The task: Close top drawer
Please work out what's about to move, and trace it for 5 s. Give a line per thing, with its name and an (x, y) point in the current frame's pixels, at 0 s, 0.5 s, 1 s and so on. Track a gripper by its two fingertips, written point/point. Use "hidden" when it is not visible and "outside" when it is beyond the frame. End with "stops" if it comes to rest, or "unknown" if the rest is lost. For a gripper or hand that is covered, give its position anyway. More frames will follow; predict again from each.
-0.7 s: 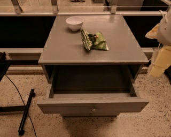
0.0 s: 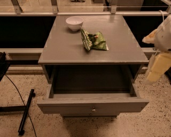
robot gripper: (143, 40)/(148, 82) (133, 62)/(136, 93) (123, 83)/(125, 103) (116, 99)/(117, 110) (116, 103)/(116, 111) (115, 108)/(116, 113) (113, 111)/(114, 115) (111, 115)/(111, 118) (108, 118)/(109, 120) (108, 113)/(108, 116) (108, 106)/(108, 108)

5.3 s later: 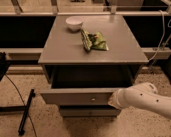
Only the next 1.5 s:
gray top drawer: (92, 85) (92, 82) (92, 79) (92, 77)
robot gripper: (108, 101)/(109, 104) (108, 95)/(108, 98) (106, 90)/(107, 92) (105, 86)/(106, 88)

